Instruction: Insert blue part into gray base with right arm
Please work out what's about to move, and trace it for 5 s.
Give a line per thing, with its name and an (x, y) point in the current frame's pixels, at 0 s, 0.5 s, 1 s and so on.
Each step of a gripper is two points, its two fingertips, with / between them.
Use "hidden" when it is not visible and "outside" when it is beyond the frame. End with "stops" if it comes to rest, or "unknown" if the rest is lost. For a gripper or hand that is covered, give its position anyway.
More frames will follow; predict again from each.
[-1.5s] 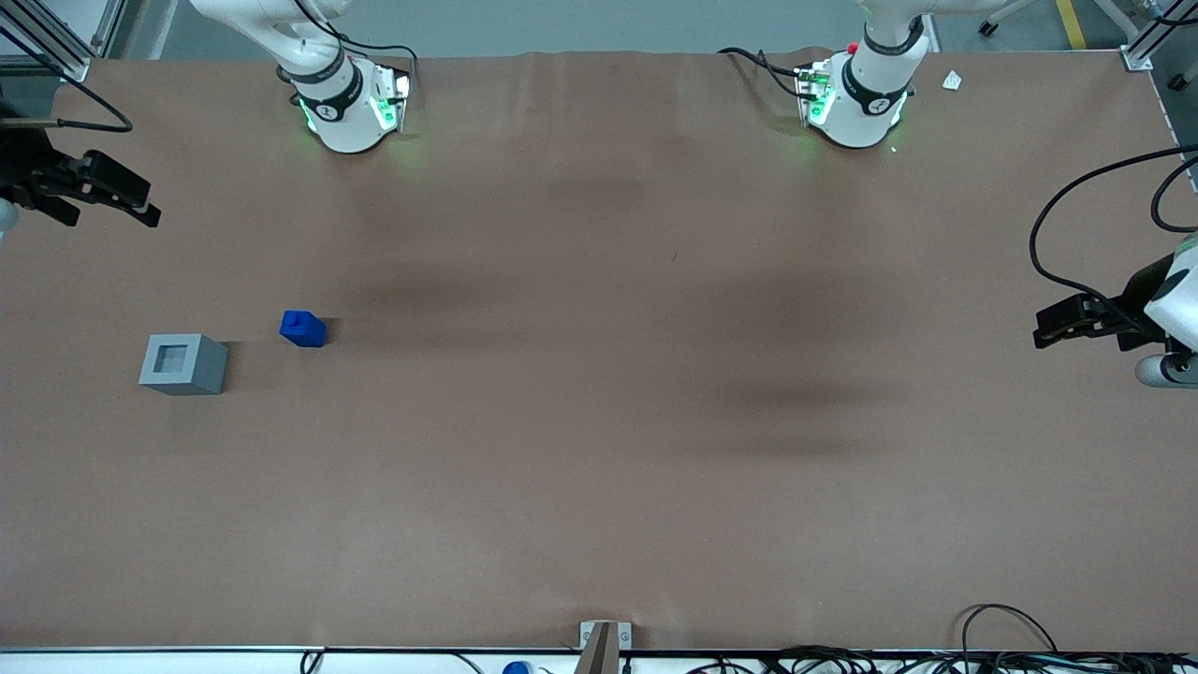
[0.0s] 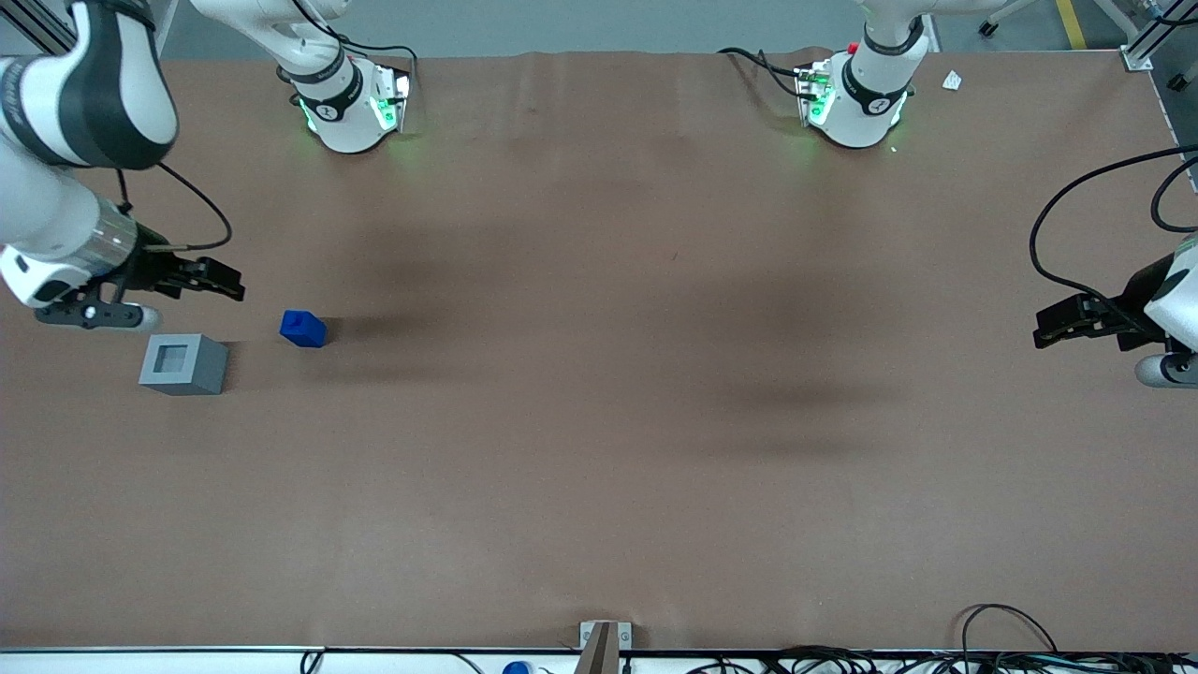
blue part: (303, 330) (303, 330) (303, 330) (303, 330) (299, 331) (269, 338) (191, 342) (148, 341) (152, 345) (157, 350) (159, 352)
gripper: (182, 293)/(240, 294) (229, 304)/(279, 306) (252, 322)/(294, 325) (273, 323)/(311, 326) (286, 323)/(310, 325) (252, 330)/(278, 332) (166, 333)/(195, 335) (127, 334)/(156, 335) (136, 345)/(164, 345) stops

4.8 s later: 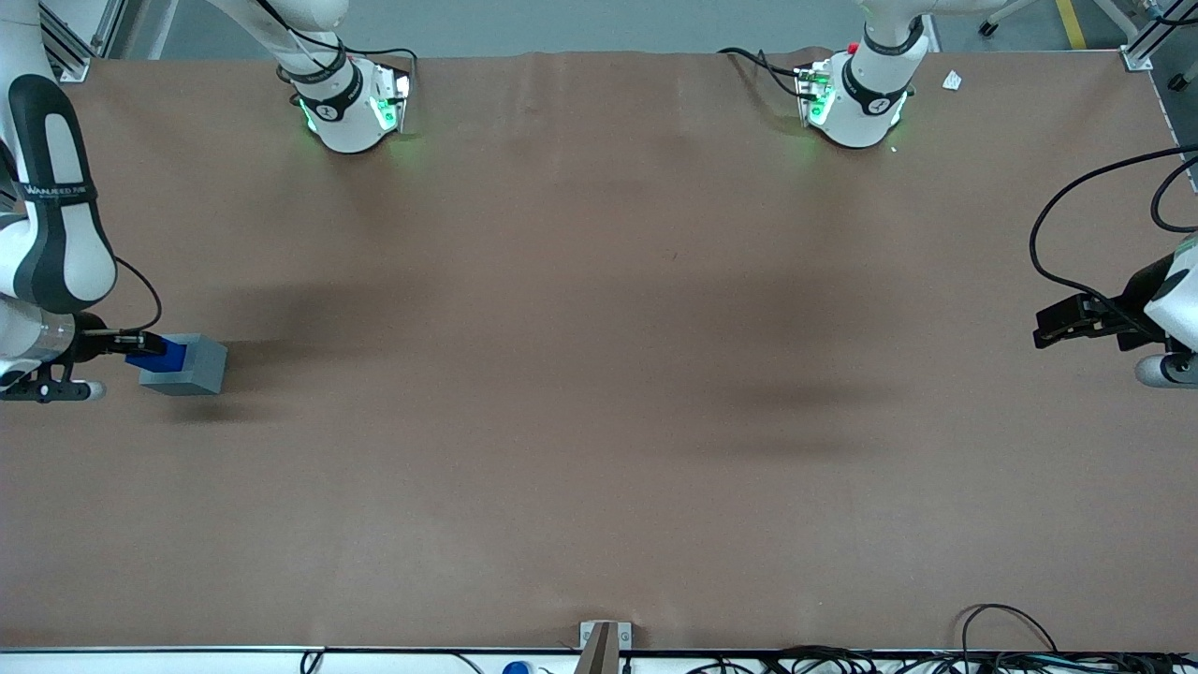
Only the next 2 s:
gripper: (136, 349)/(163, 349) (133, 353)/(169, 353) (75, 346)/(137, 341) (57, 298)/(129, 289) (67, 263)/(140, 257)

